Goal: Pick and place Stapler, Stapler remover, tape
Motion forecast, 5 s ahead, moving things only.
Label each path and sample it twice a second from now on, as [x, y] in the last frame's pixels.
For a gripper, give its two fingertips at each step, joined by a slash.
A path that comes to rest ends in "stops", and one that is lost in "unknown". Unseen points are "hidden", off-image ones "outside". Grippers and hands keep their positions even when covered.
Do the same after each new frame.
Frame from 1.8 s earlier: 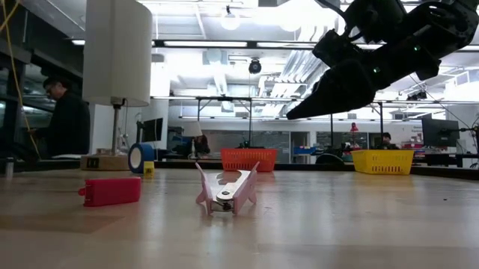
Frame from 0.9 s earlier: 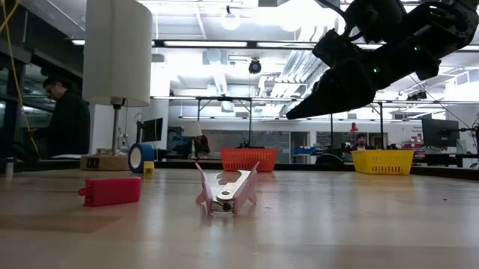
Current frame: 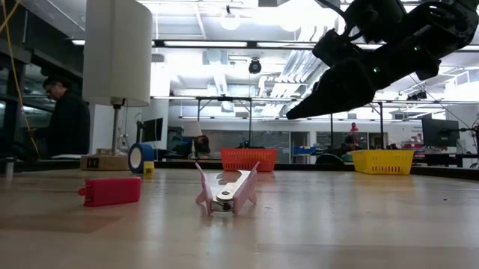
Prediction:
small teal stapler: hidden hidden hidden hidden hidden hidden hidden hidden [186, 103] [226, 83] [250, 55]
robot's left gripper: outside outside outside [31, 77]/outside [29, 119]/outside outside outside outside [177, 105]/[176, 105] [231, 90]/[230, 90] [253, 53]/[253, 53]
robot's right gripper: [287, 117]/[287, 118] [287, 117]/[286, 117] [287, 117]/[286, 117] [287, 116]/[286, 117] [289, 119]/[288, 120] [289, 119]/[288, 120] [289, 119]/[288, 120] [289, 119]/[288, 120] [288, 118]/[288, 119] [285, 109]/[283, 111] [274, 64]/[271, 69]

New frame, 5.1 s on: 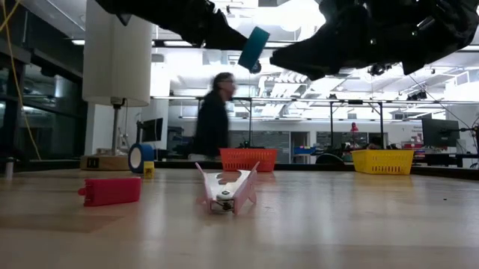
small teal stapler: [254, 49] [257, 40] [258, 38] [257, 44] [254, 70] [244, 93] [234, 126] [237, 149] [246, 153] [252, 154] [255, 154]
orange plastic basket: [249, 160] [249, 160] [249, 160] [249, 160] [249, 160] [249, 160] [249, 160] [253, 160] [262, 160] [271, 160] [274, 160]
robot's left gripper: [254, 50]/[254, 50] [258, 40]/[258, 40] [259, 38]/[259, 39] [257, 45]/[257, 45] [236, 49]/[235, 54] [201, 58]/[196, 61] [180, 68]/[173, 73] [159, 64]/[149, 70] [157, 59]/[147, 66] stops
robot's right gripper: [272, 56]/[269, 61] [272, 39]/[269, 45] [248, 30]/[246, 36] [241, 47]/[241, 49] [244, 75]/[244, 76] [232, 91]/[233, 92] [220, 123]/[221, 123] [232, 154]/[233, 155] [245, 155]/[246, 155] [250, 154]/[252, 155] [252, 155]/[257, 156]

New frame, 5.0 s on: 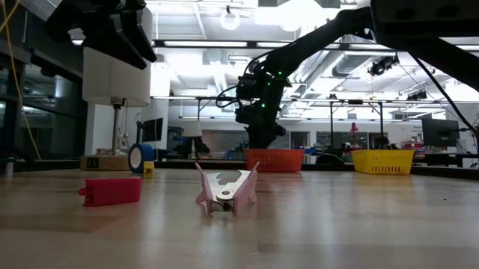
blue tape roll: [141, 158] [141, 158] [141, 158] [141, 158] [141, 158] [141, 158] [141, 158] [141, 158] [139, 155] [154, 145] [177, 96]
robot's left gripper: [157, 60]/[147, 67] [153, 63]/[144, 70] [137, 82]/[125, 91] [126, 114]/[116, 129] [130, 117]/[120, 134] [142, 130]/[129, 148] [147, 127]/[128, 151] [158, 133]/[141, 157] [155, 141]/[149, 151] [161, 139]/[160, 142] [185, 86]/[184, 89]
robot's right gripper: [252, 155]/[257, 156] [253, 133]/[260, 135] [262, 112]/[267, 114] [256, 64]/[260, 67] [264, 42]/[267, 45] [273, 31]/[276, 33] [278, 28]/[281, 30] [279, 29]/[282, 31] [279, 29]/[282, 31] [275, 32]/[278, 34] [244, 83]/[249, 81]

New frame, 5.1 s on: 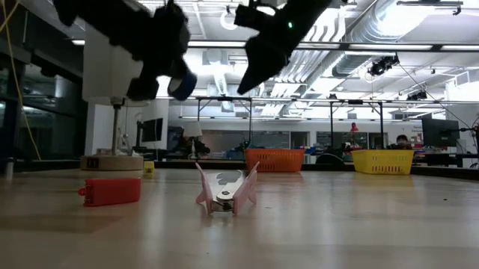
blue tape roll: [182, 84] [198, 13] [195, 2] hidden hidden hidden [199, 0] hidden [210, 20] [235, 69] [265, 107]
robot's left gripper: [190, 74]/[189, 77] [203, 11]/[203, 13] outside outside outside outside outside outside outside [193, 23]/[186, 33] [180, 42]/[171, 51]
robot's right gripper: [240, 92]/[245, 88] [218, 80]/[221, 73] [201, 9]/[207, 3] outside outside outside outside outside [197, 1]/[198, 1] [232, 79]/[233, 78] [265, 110]/[266, 110]

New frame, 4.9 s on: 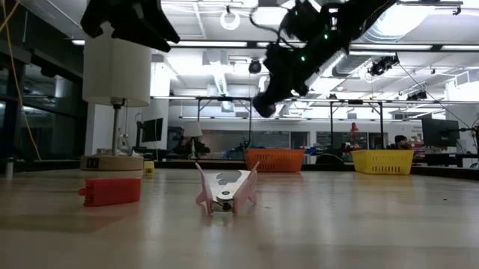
blue tape roll: [264, 105] [268, 117] [270, 129] [272, 141] [273, 151] [271, 150] [268, 150] [271, 151] stops
robot's right gripper: [258, 105]/[259, 105] [262, 114]/[263, 115] [267, 132]/[268, 133] [267, 141]/[269, 141] [266, 143]/[268, 144] [267, 144]/[269, 145] [261, 146]/[262, 147] [263, 147]/[265, 147] [264, 147]/[267, 148] [258, 148]/[267, 151] [257, 143]/[268, 147]

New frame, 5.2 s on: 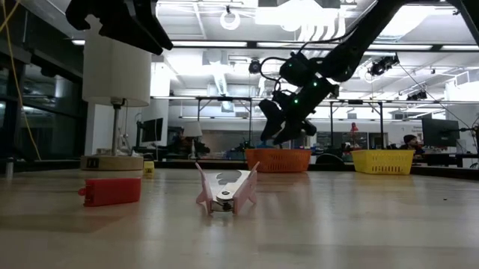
robot's left gripper: [173, 47]/[163, 53] [173, 48]/[163, 53] [163, 59]/[151, 64] [150, 87]/[140, 96] [147, 93]/[137, 102] [146, 93]/[137, 103] [144, 93]/[131, 103] [137, 92]/[121, 103] stops
robot's right gripper: [261, 140]/[272, 143] [264, 127]/[276, 130] [242, 114]/[250, 119] [225, 99]/[232, 107] [252, 113]/[263, 113] [267, 123]/[274, 123] [294, 129]/[273, 131] [278, 146]/[249, 141] [267, 181]/[240, 166] [254, 201]/[228, 181] [253, 199]/[232, 186]

